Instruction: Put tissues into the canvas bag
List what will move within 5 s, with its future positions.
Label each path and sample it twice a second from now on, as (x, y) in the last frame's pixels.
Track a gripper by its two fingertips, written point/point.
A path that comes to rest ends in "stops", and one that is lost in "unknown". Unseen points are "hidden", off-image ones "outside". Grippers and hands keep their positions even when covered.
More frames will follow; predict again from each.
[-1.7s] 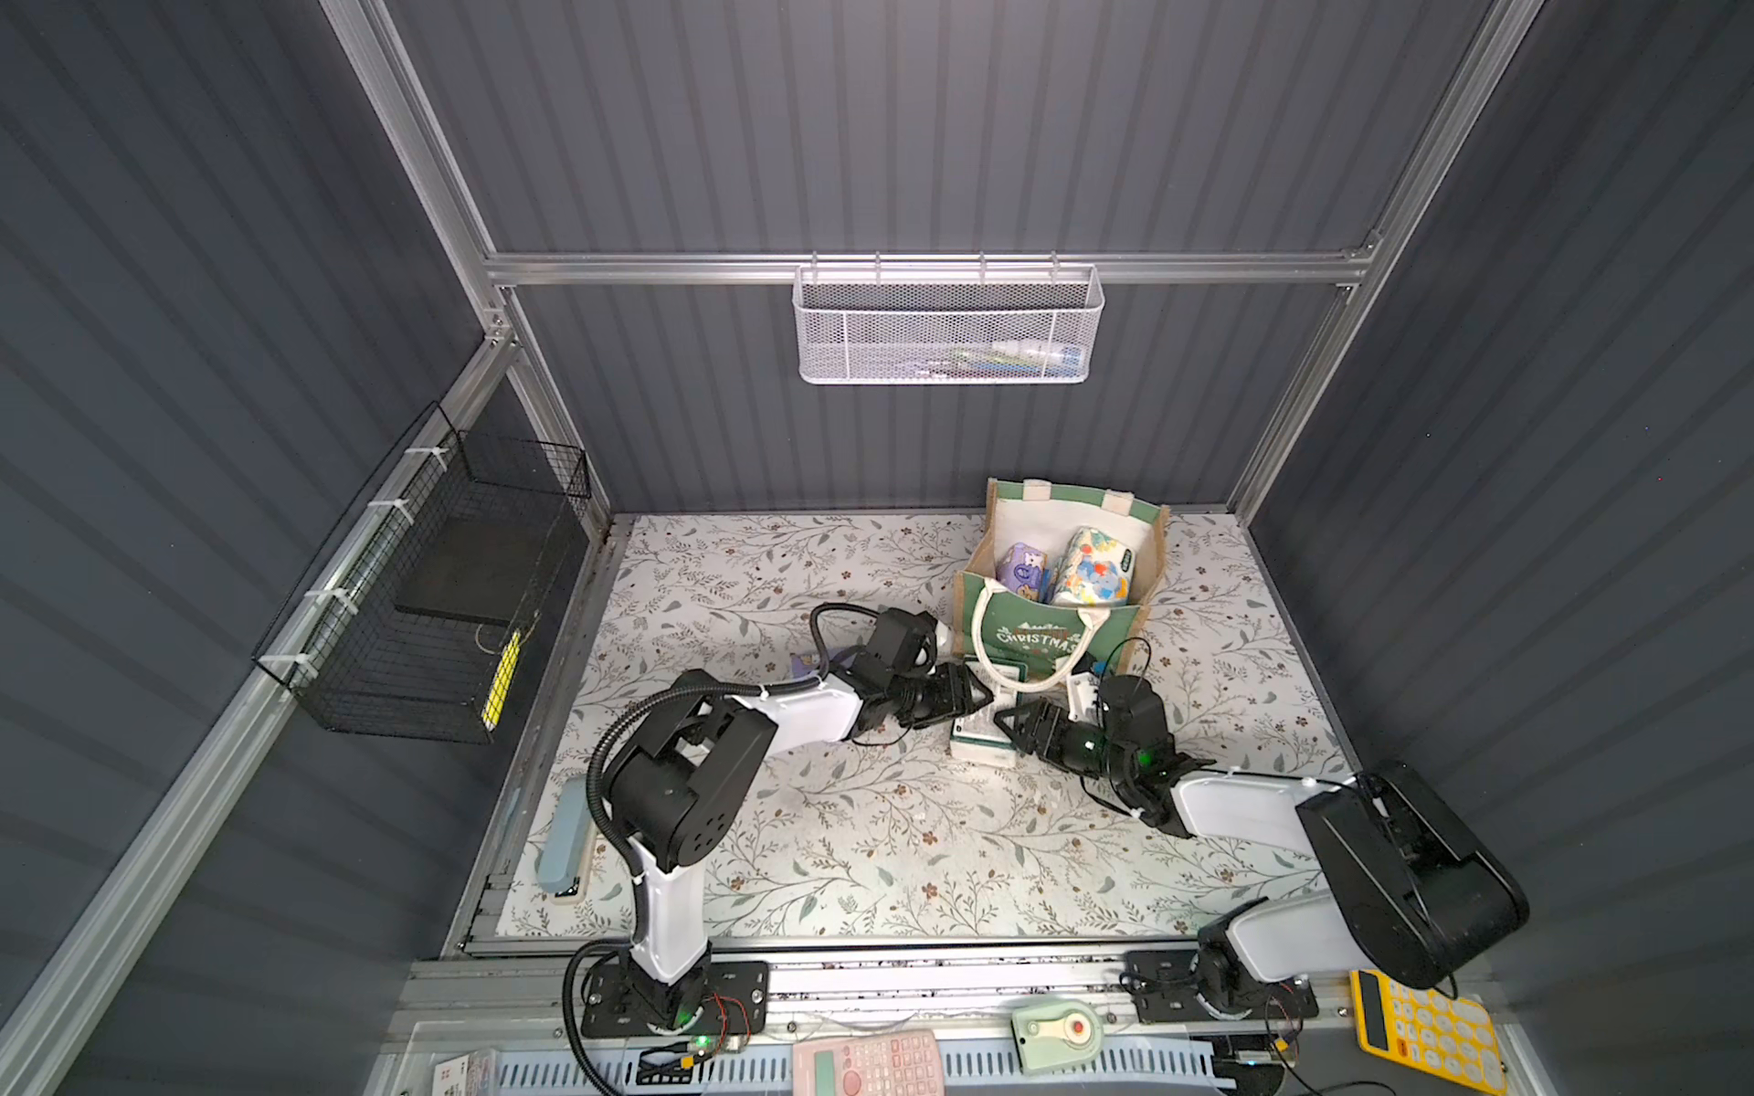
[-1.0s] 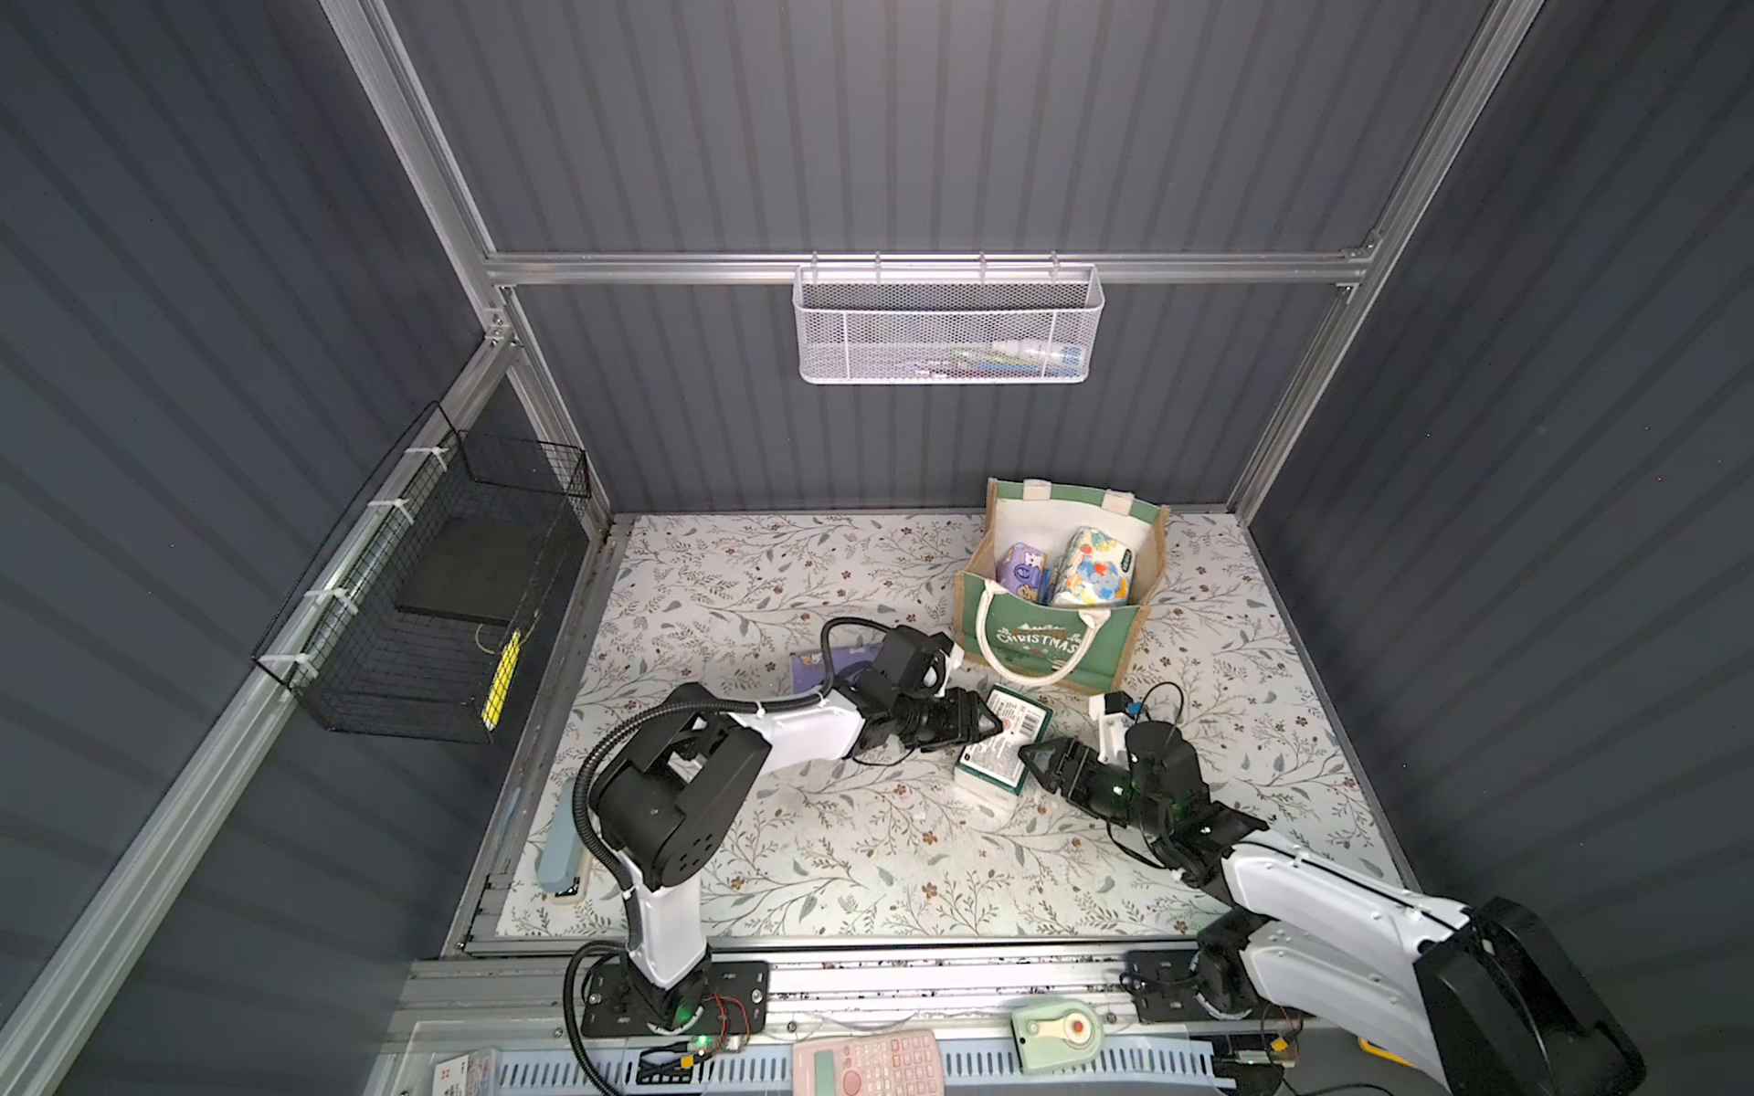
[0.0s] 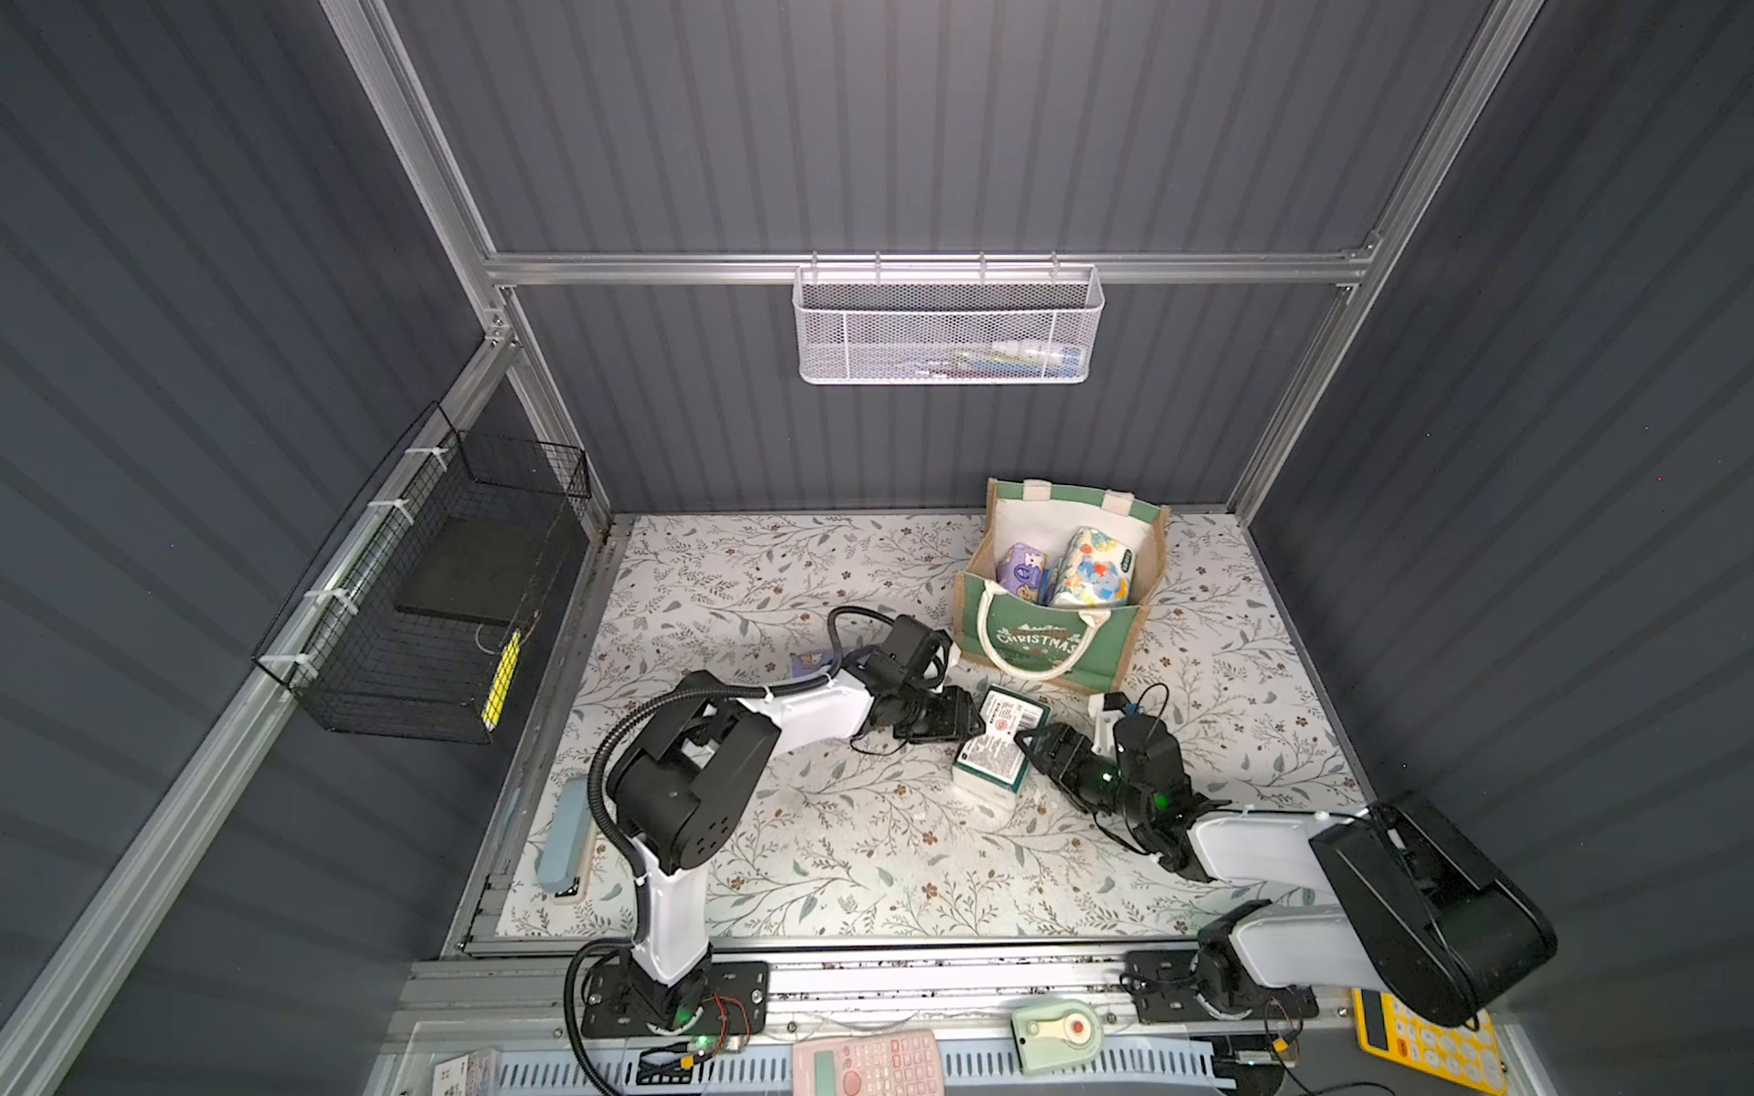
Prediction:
green and white tissue pack: (997, 751) (997, 751) (997, 748) (997, 740) (996, 736) (1009, 714) (1034, 663) (1075, 588) (1087, 545) (1076, 532) (1050, 538)
robot's left gripper: (954, 730)/(982, 729) (952, 730)/(978, 728) (949, 728)/(986, 724) (924, 704)/(981, 700) (872, 665)/(935, 663) (802, 662)/(867, 653) (780, 663)/(845, 652) (767, 667)/(831, 652) (759, 671)/(823, 654) (763, 677)/(825, 660) (775, 682)/(835, 665)
robot's right gripper: (1018, 733)/(1042, 756) (1009, 723)/(1025, 745) (1009, 727)/(1017, 742) (1011, 721)/(1018, 732) (1007, 721)/(1015, 731) (1024, 699)/(1030, 710) (1040, 651)/(1046, 660) (1088, 574)/(1094, 584) (1102, 520)/(1112, 532) (1087, 505)/(1100, 518) (1057, 512)/(1070, 524)

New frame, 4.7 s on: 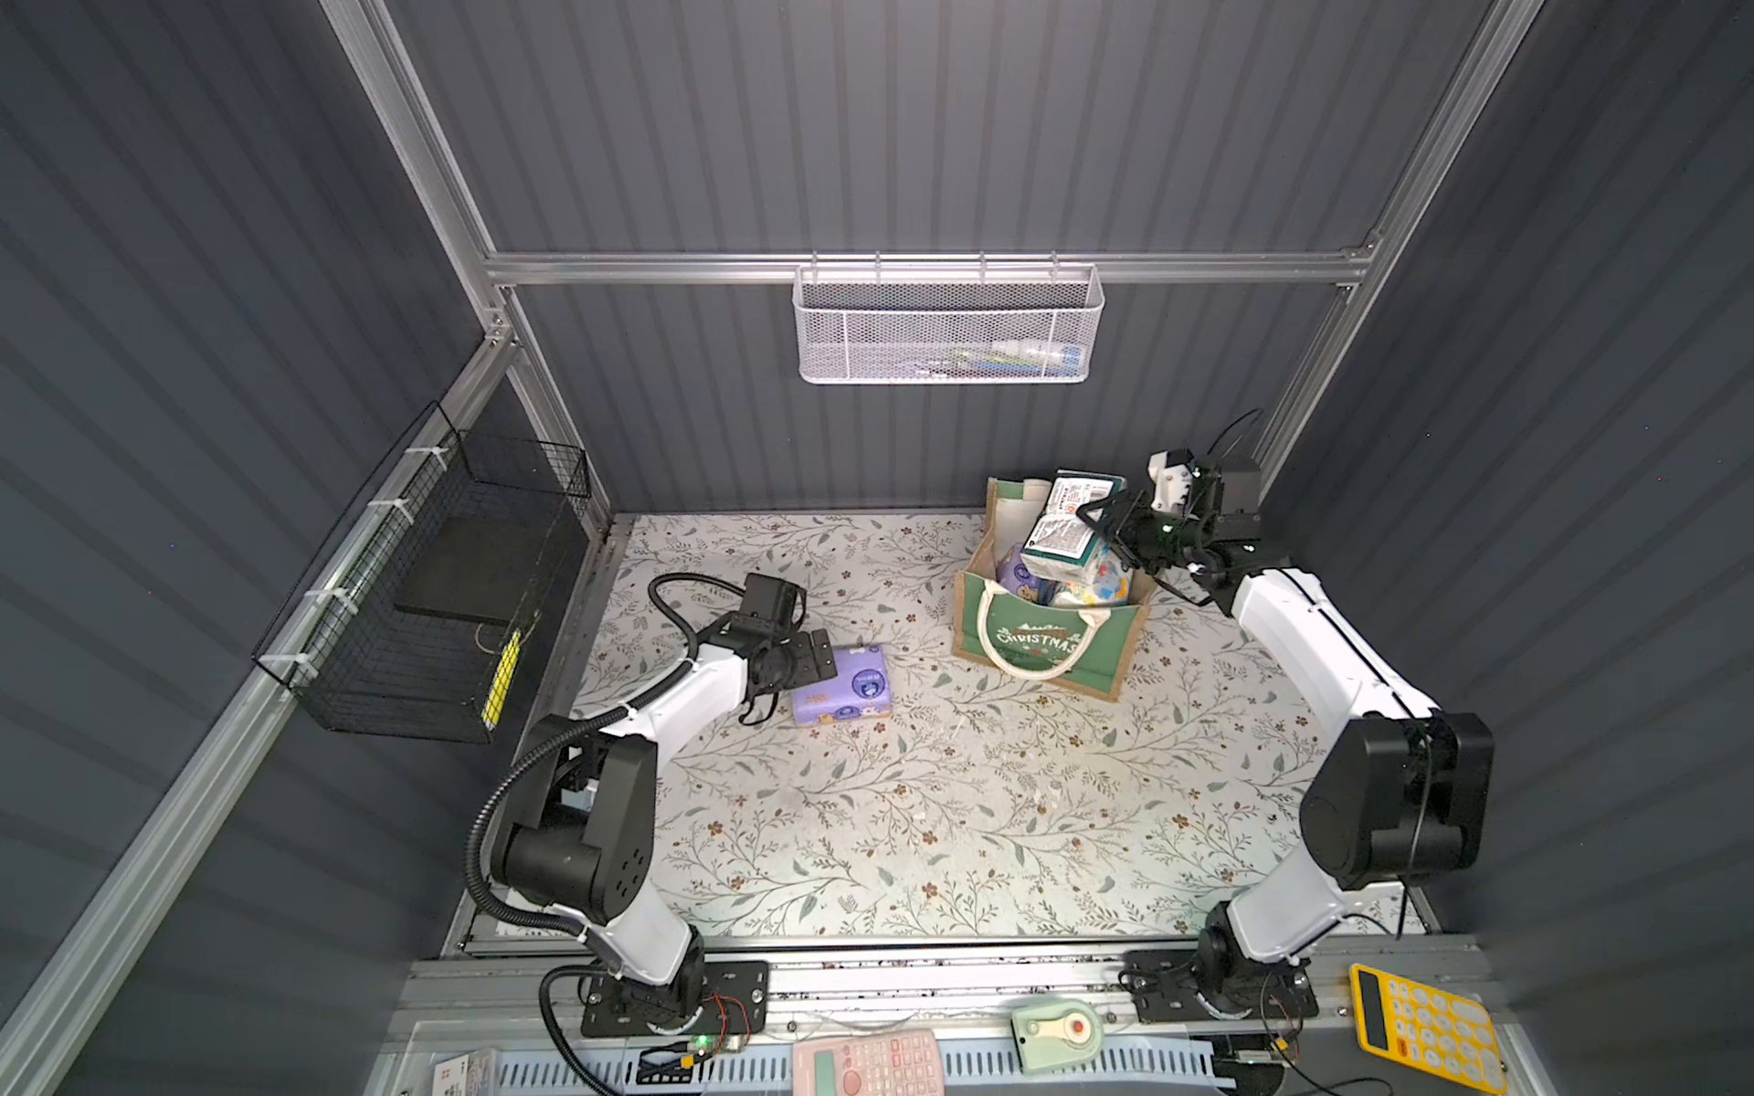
green and white tissue pack: (1072, 529) (1039, 543) (1031, 554) stops
purple tissue pack: (839, 685) (839, 685) (839, 685) (839, 685) (839, 685) (852, 719) (869, 735) (894, 744) (937, 750) (952, 751) (954, 750)
robot's left gripper: (764, 677)/(825, 660) (776, 681)/(836, 665) (777, 680)/(837, 664) (787, 651)/(846, 639) (796, 649)/(853, 643) (814, 687)/(861, 680) (817, 707)/(863, 690) (845, 736)/(891, 723) (893, 766)/(940, 755) (907, 765)/(961, 752) (890, 762)/(943, 745)
robot's right gripper: (1080, 509)/(1093, 522) (1047, 518)/(1061, 531) (1023, 535)/(1042, 550) (1034, 532)/(1069, 553) (1060, 497)/(1107, 522) (1080, 548)/(1129, 568) (1053, 621)/(1100, 631) (1002, 719)/(1038, 727) (977, 749)/(1003, 762) stops

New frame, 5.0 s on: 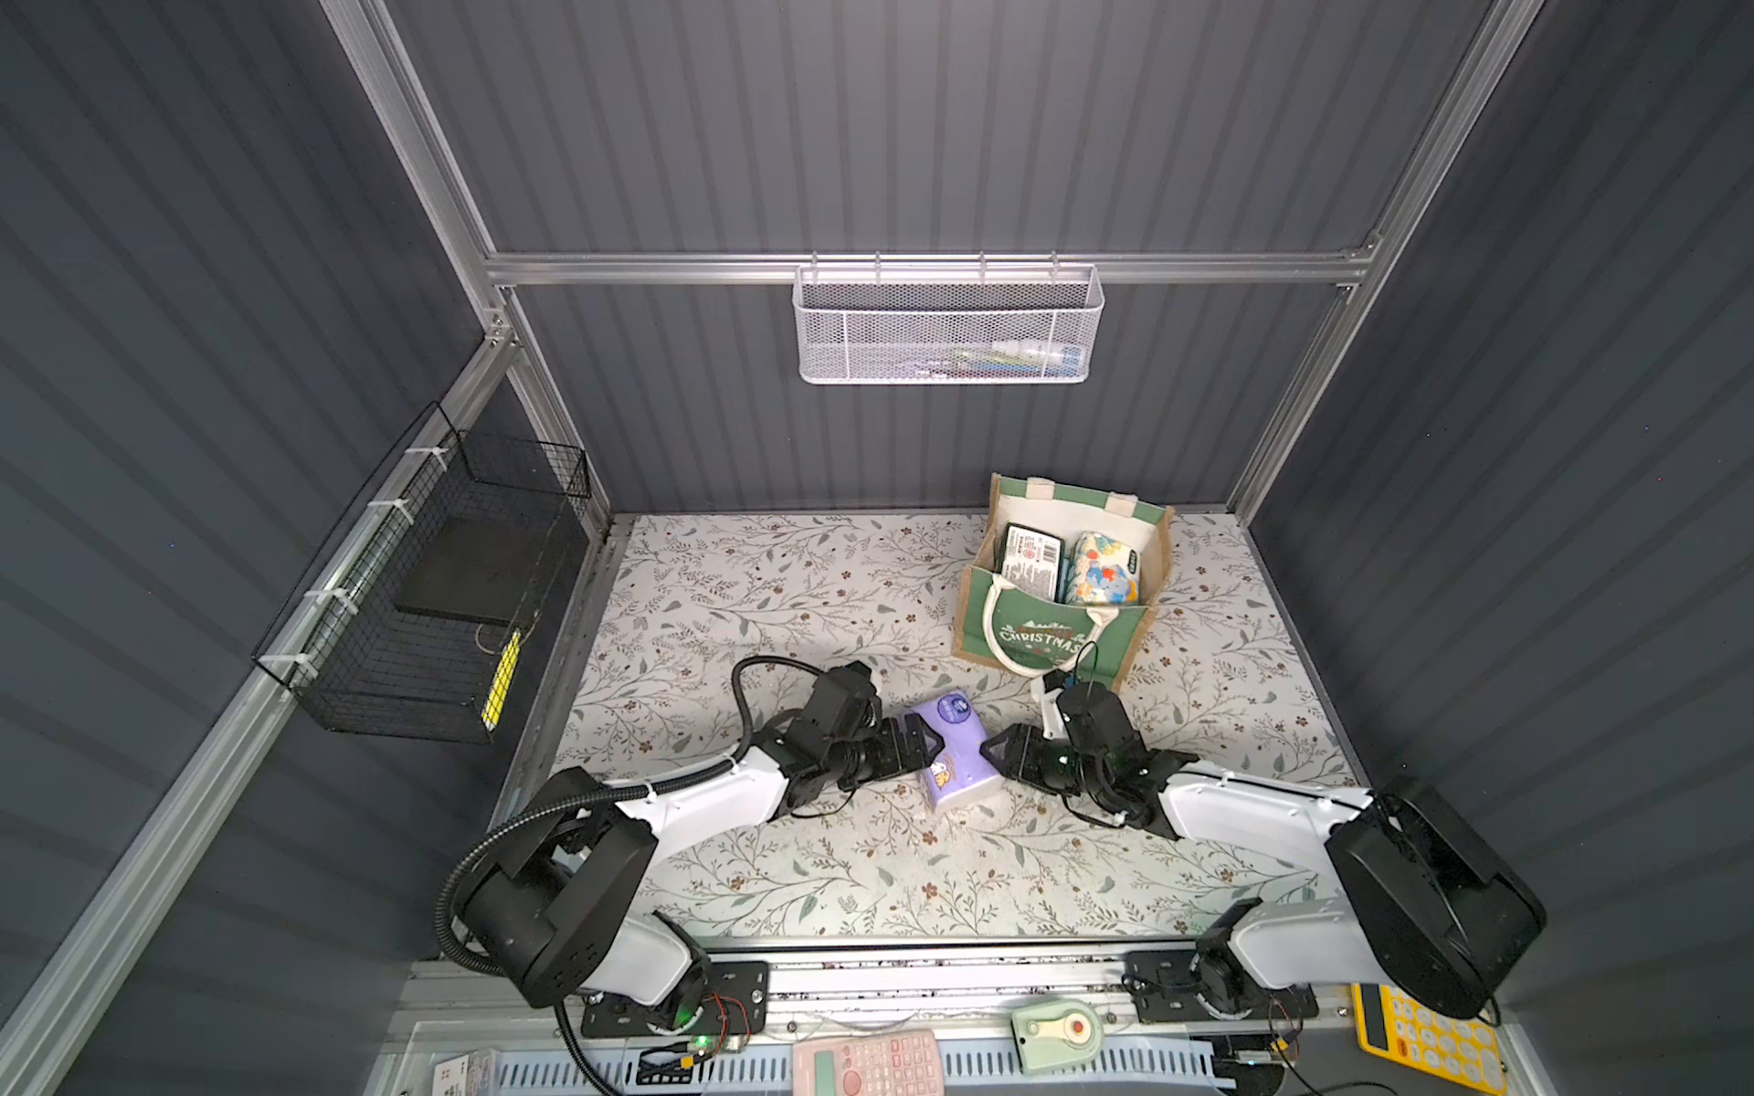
purple tissue pack: (954, 751) (957, 748) (960, 747) (961, 746) (969, 698) (998, 603) (1040, 533) (1052, 546) stops
robot's left gripper: (888, 762)/(942, 745) (905, 776)/(954, 756) (929, 773)/(965, 752) (940, 764)/(959, 751) (941, 727)/(958, 720) (964, 614)/(982, 612) (1025, 532)/(1043, 531) (1022, 556)/(1047, 555) (991, 527)/(1051, 530) (884, 485)/(960, 499) (714, 643)/(788, 642)
robot's right gripper: (981, 743)/(1001, 750) (989, 743)/(1005, 751) (991, 744)/(1006, 751) (991, 741)/(1009, 749) (1011, 708)/(1039, 710) (1084, 643)/(1121, 643) (1151, 591)/(1193, 601) (1167, 590)/(1210, 607) (1167, 610)/(1215, 631) (1180, 637)/(1241, 657) (1168, 666)/(1230, 682)

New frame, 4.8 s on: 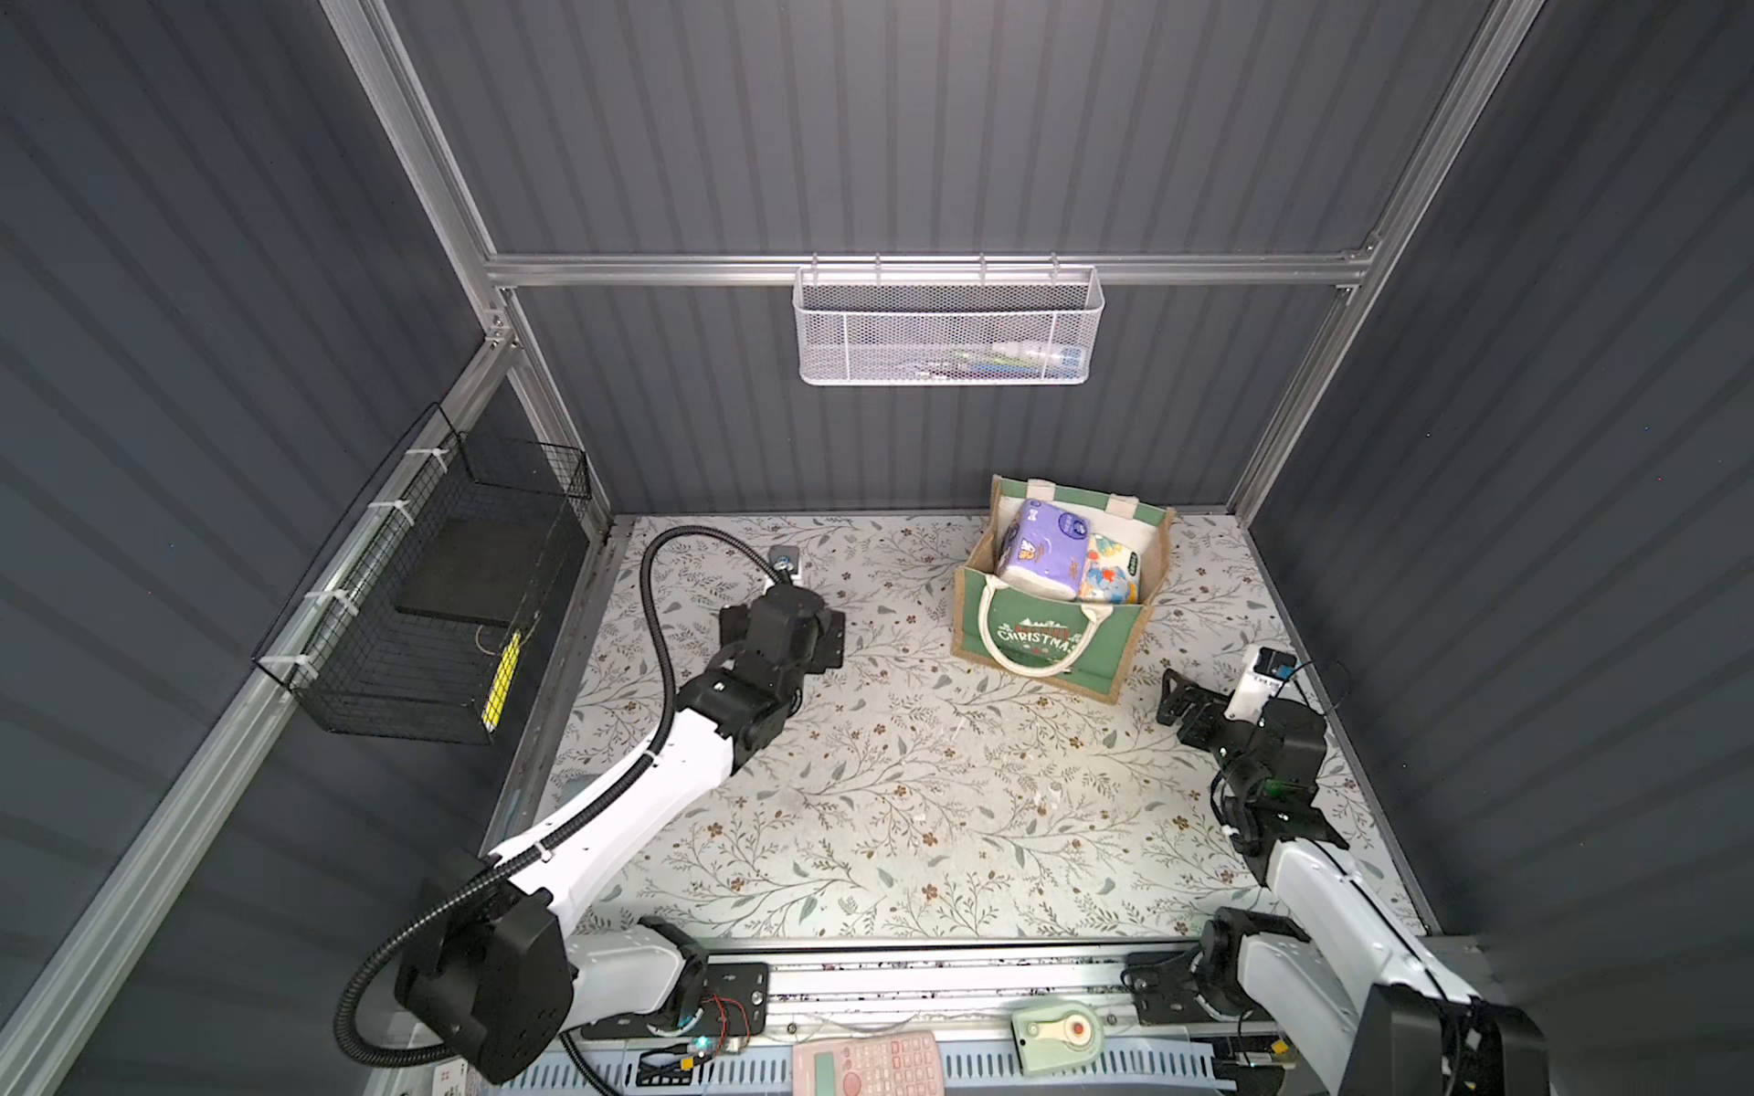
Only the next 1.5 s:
robot's left gripper: (754, 608)/(829, 613) (672, 664)/(744, 654) (658, 711)/(724, 699) (680, 656)/(743, 651)
robot's right gripper: (1171, 669)/(1232, 687) (1158, 660)/(1219, 672) (1153, 638)/(1216, 647) (1153, 638)/(1216, 646)

